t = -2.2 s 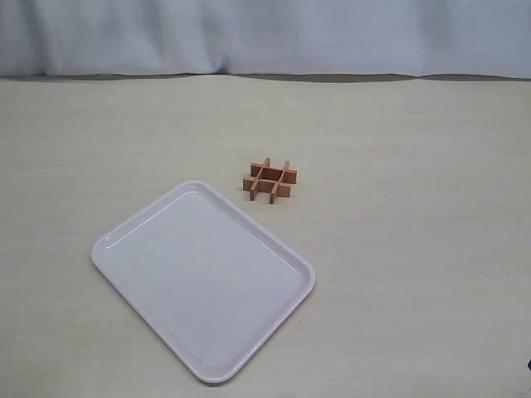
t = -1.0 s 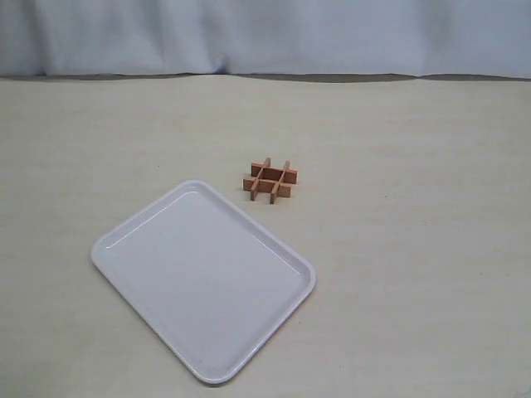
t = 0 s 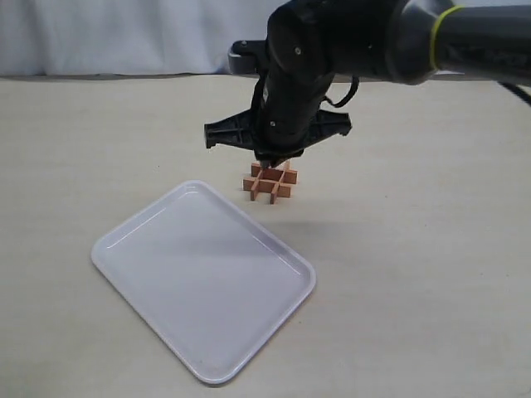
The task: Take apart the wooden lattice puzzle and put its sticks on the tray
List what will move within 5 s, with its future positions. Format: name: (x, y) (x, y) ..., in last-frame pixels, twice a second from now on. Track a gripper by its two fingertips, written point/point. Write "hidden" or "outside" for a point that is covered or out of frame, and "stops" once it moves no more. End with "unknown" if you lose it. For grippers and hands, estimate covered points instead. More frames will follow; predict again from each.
notched wooden stick: (280, 182) (280, 182) (280, 182) (280, 182) (281, 182) (284, 182) hidden hidden hidden (155, 260) (155, 260)
robot's right gripper: (265, 163)/(271, 162) (255, 188)/(281, 186) (260, 197)/(285, 195) (262, 196)/(286, 195) (268, 189)/(291, 188) (281, 194)/(286, 194) (280, 174)/(285, 174) (205, 175)/(209, 172) (155, 269)/(163, 259) (167, 193)/(192, 171) (245, 196)/(270, 187)

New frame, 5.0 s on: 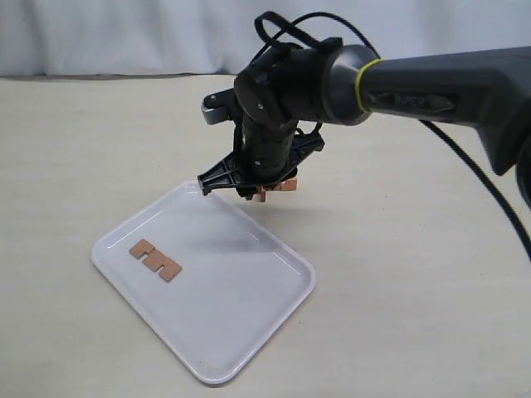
notched wooden stick: (263, 179) (263, 179) (263, 178) (262, 176) (262, 175) (158, 184) (156, 220) hidden (175, 241) stops
robot's right gripper: (245, 196)/(270, 187) (253, 193)/(278, 185) (259, 194)/(267, 192) (262, 191)/(266, 190) (262, 172)/(266, 171) (206, 175)/(210, 172) (163, 248)/(166, 244) (173, 261)/(189, 246) (186, 216)/(209, 190) (276, 178)/(298, 160) (284, 200)/(298, 173)

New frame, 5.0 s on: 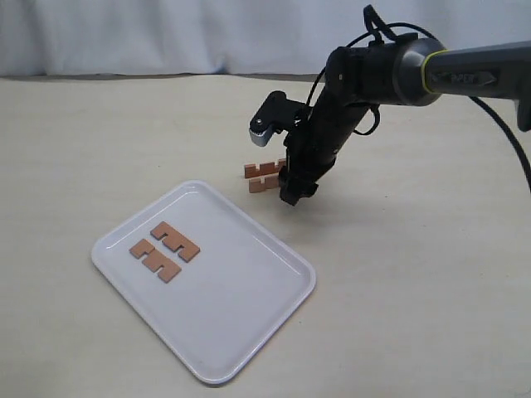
notched wooden stick: (272, 182) (270, 177) (265, 170) (232, 173) (160, 231) (158, 242) (157, 254) (156, 260) stops
notched wooden stick: (267, 168) (267, 162) (267, 157) stops
robot's right gripper: (284, 200)/(298, 173) (284, 191)/(291, 175) (286, 186)/(288, 183) (261, 179)/(263, 176) (181, 244)/(184, 240) (170, 267)/(174, 264) (154, 276)/(181, 253) (191, 199)/(220, 174) (257, 158)/(294, 146) (256, 160)/(287, 151) (264, 158)/(280, 153)

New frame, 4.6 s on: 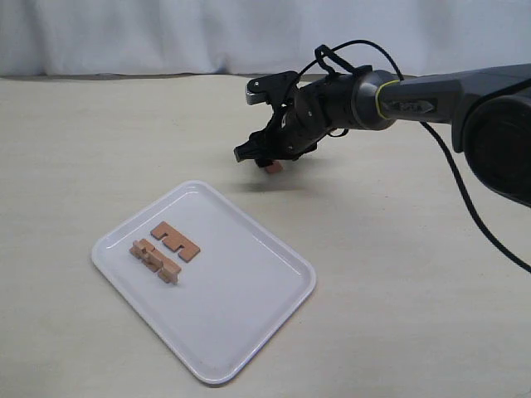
notched wooden stick: (267, 157) (271, 157) (263, 155) (244, 168) (193, 228) (196, 237) (198, 235) stops
robot's right gripper: (257, 160)/(287, 151) (264, 158)/(280, 153) (267, 148)/(283, 143) (229, 172)/(246, 163) (178, 229)/(196, 218) (177, 241)/(203, 225) (186, 190)/(191, 187) (294, 218)/(297, 216) (373, 170)/(376, 170) (387, 163)/(391, 162) (484, 186)/(488, 185)

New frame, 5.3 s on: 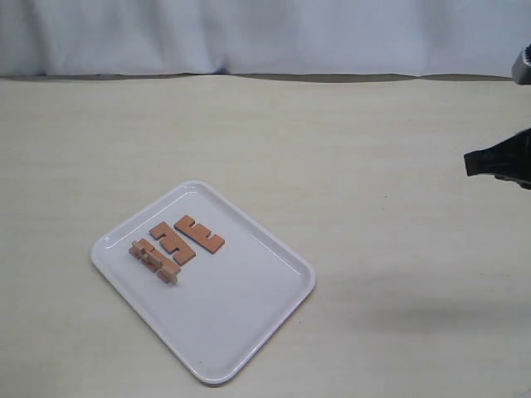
robot's right gripper: (501, 168)/(505, 168) outside outside outside outside outside outside outside outside stops

